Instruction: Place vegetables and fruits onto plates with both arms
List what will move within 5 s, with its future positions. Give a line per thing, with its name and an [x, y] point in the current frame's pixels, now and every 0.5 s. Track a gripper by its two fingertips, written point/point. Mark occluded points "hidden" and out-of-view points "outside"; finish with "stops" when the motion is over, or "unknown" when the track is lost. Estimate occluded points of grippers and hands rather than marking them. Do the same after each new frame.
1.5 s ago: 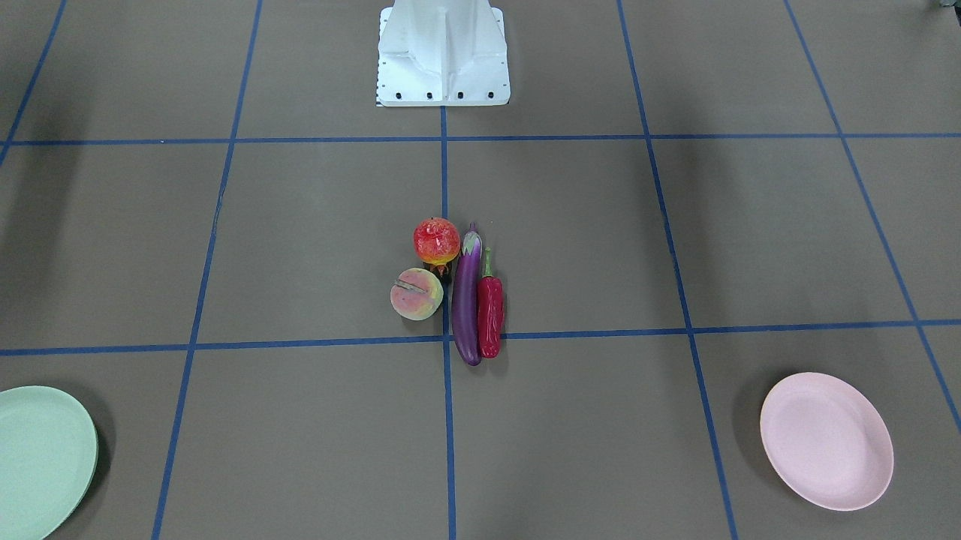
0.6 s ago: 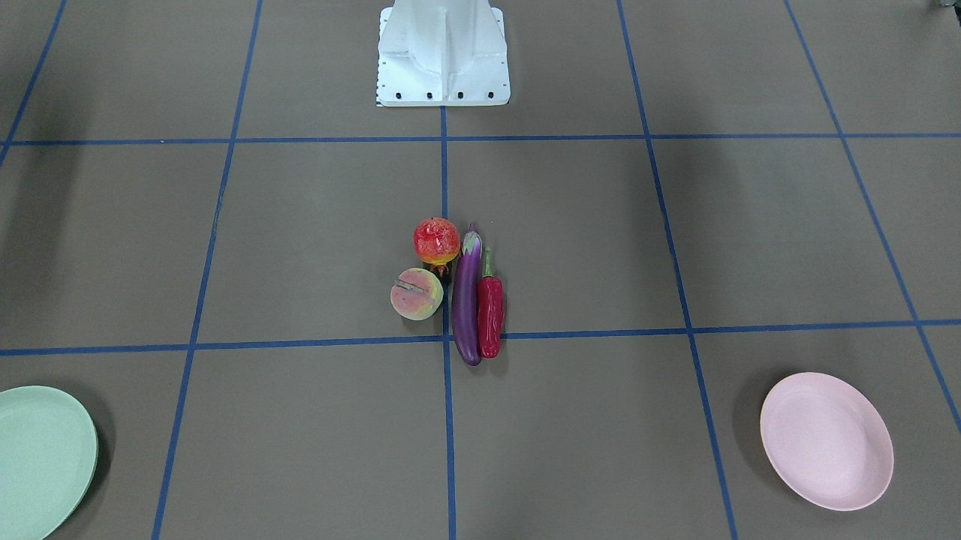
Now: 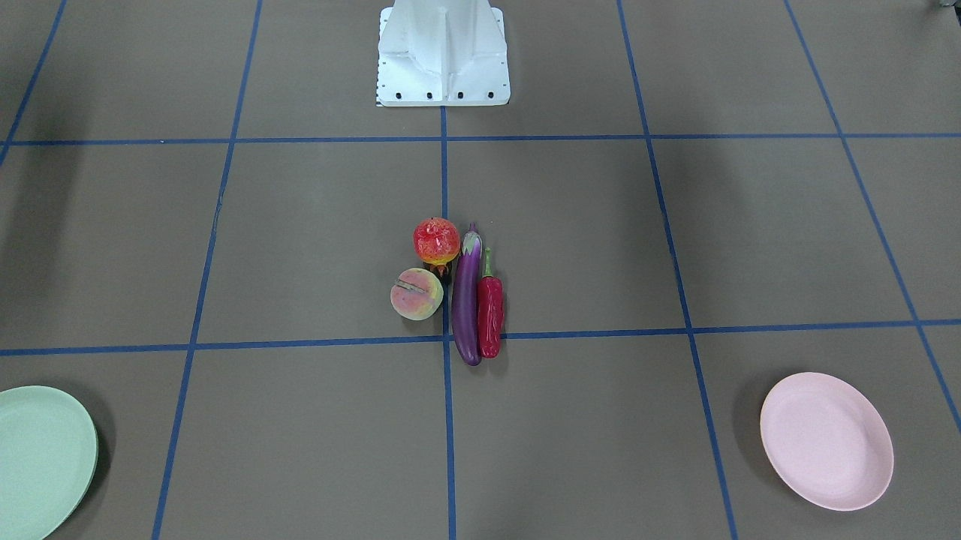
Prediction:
robot's left gripper: outside outside/[919, 207] [867, 237]/[813, 219] [721, 251]/[671, 244] [590, 273]/[540, 271] [548, 302]/[496, 302] [526, 308]/[477, 309] [520, 310]/[480, 311] [513, 310]/[477, 310] stops

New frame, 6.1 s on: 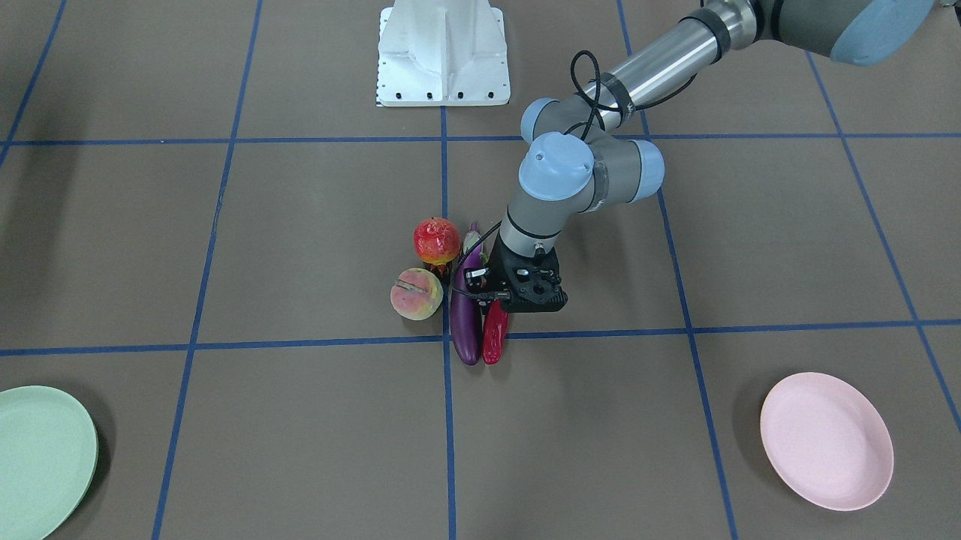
red chili pepper: [495, 315] [541, 345] [587, 374] [686, 401] [784, 426] [840, 446] [847, 448] [842, 445] stops
robot's left gripper: [500, 313]/[483, 313] [529, 336]/[510, 337] [583, 360]/[564, 361] [696, 387]/[675, 388] [800, 409]/[778, 410] [849, 426]/[827, 430] [868, 442]/[845, 446] [859, 441]/[836, 444] [882, 441]/[818, 449] [887, 445]/[821, 454] [892, 448]/[824, 457]
robot's right gripper: outside outside outside outside [154, 275]/[85, 276] [259, 293]/[196, 292] [334, 296]/[274, 293] [373, 296]/[313, 291] [424, 301]/[365, 296] [441, 300]/[385, 294] [440, 297]/[386, 291]

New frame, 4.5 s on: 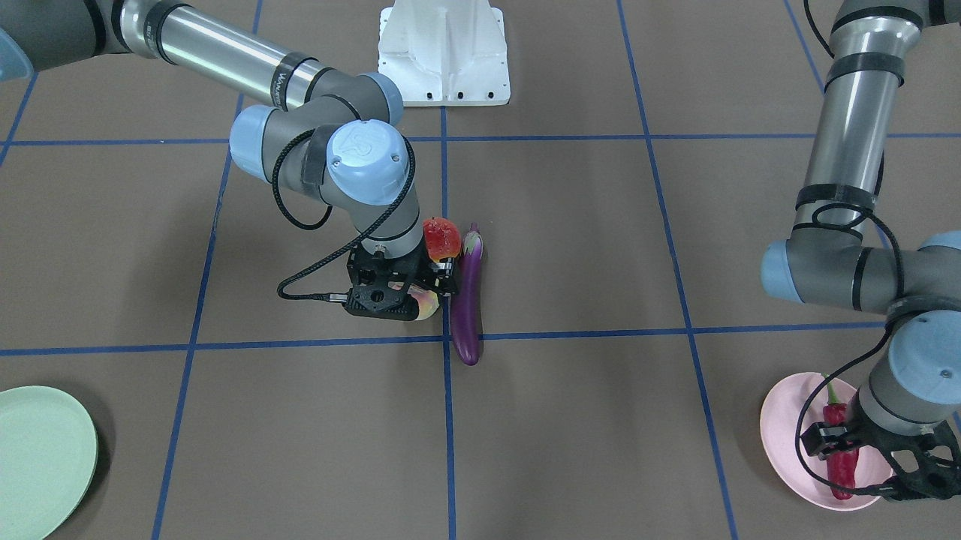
pink-yellow peach: [416, 294] [416, 294] [412, 296] [408, 299] [404, 301] [311, 328] [209, 356] [108, 384] [61, 405] [16, 425] [5, 436]
robot's left gripper: [887, 445]/[820, 453] [891, 448]/[824, 456] [886, 449]/[818, 457] [872, 436]/[803, 445] [823, 419]/[757, 432] [644, 367]/[584, 374] [521, 317]/[462, 323] [481, 314]/[424, 319] [481, 318]/[426, 323] [482, 316]/[430, 321] [471, 320]/[442, 323]
robot's right gripper: [441, 300]/[385, 294] [440, 297]/[385, 292] [440, 292]/[387, 287] [435, 293]/[383, 287] [430, 298]/[386, 293] [382, 328]/[332, 321] [270, 353]/[216, 349] [150, 372]/[89, 375] [57, 403]/outside [32, 417]/outside [29, 420]/outside

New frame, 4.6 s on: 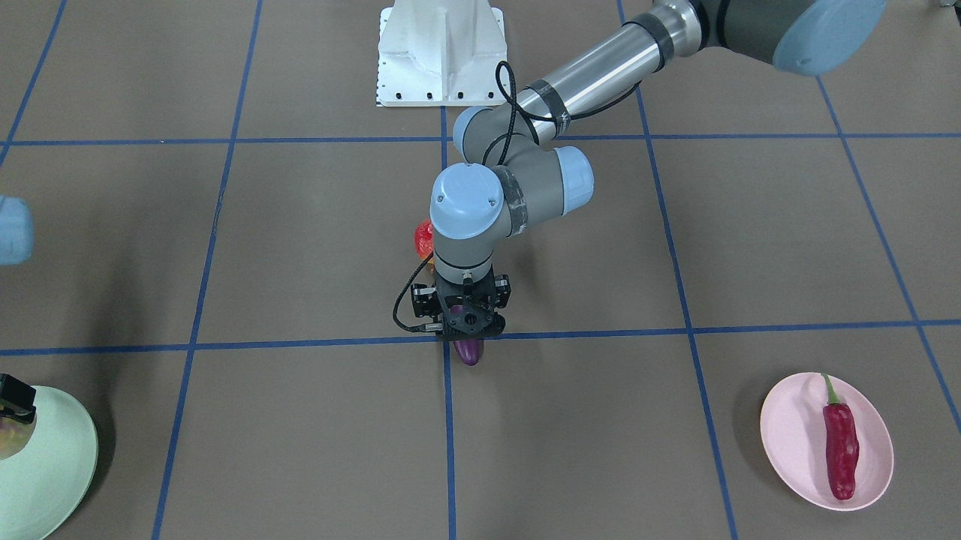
purple eggplant: [467, 297] [480, 309] [531, 321] [618, 332] [697, 352] [761, 391] [824, 430] [858, 454] [832, 449] [810, 444] [811, 444]
pink-yellow peach: [5, 430] [6, 438] [11, 446] [21, 456] [29, 463] stops
red pomegranate: [437, 240] [419, 247] [409, 252] stops
robot's left gripper: [481, 317]/[432, 322] [473, 323]/[449, 326] [519, 340]/[493, 344] [603, 344]/[572, 348] [724, 388]/[691, 389] [800, 450]/[767, 450] [861, 485]/[828, 487] [864, 490]/[833, 492] [832, 472]/[805, 474] [866, 473]/[797, 474] [875, 475]/[798, 475]
robot's right gripper: [30, 417]/outside [27, 422]/outside [46, 432]/outside [62, 446]/outside [81, 433]/[5, 446] [126, 373]/[49, 379] [232, 316]/[165, 315] [304, 274]/[242, 272] [328, 261]/[266, 260] [355, 249]/[296, 247] [394, 234]/[337, 234]

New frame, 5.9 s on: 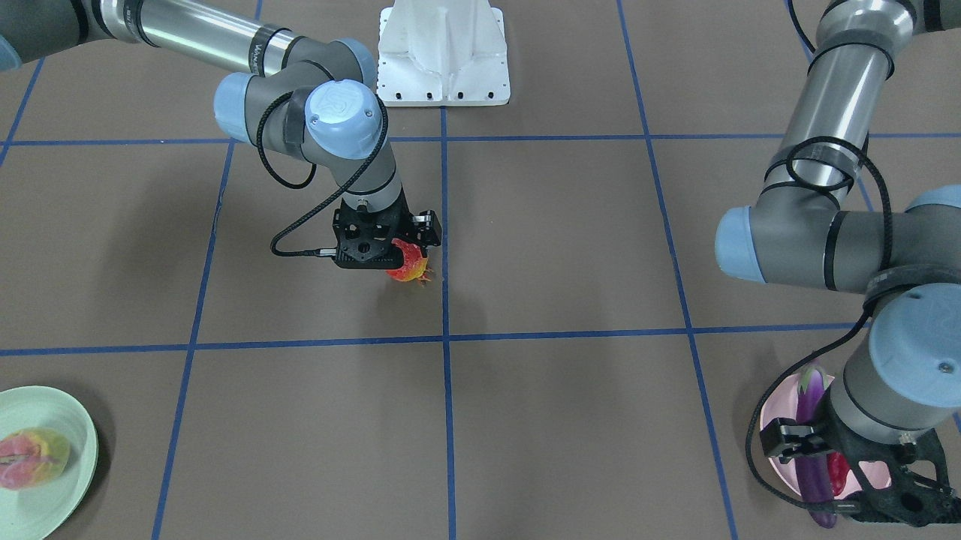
red pomegranate: [404, 260] [405, 260] [405, 260] [406, 259] [410, 253] [366, 269] [290, 301] hidden hidden hidden hidden
robot's left gripper: [864, 455]/[784, 456] [868, 444]/[787, 445] [888, 430]/[804, 432] [902, 412]/[817, 414] [927, 366]/[842, 362] [934, 289]/[856, 276] [935, 259]/[862, 246] outside/[896, 234] outside/[959, 193] outside outside
robot's right gripper: [425, 254]/[371, 253] [426, 254]/[374, 253] [428, 257]/[376, 257] [430, 261]/[382, 261] [441, 251]/[395, 253] [411, 264]/[362, 263] [309, 306]/[254, 306] [128, 352]/[61, 363] outside outside outside

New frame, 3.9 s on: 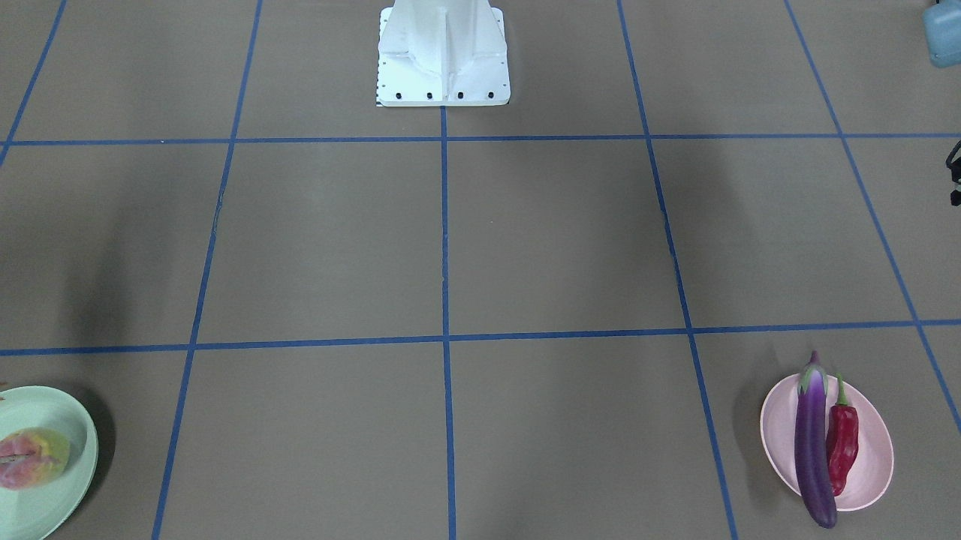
robot's left gripper: outside/[953, 203] outside outside outside outside outside outside outside outside outside outside

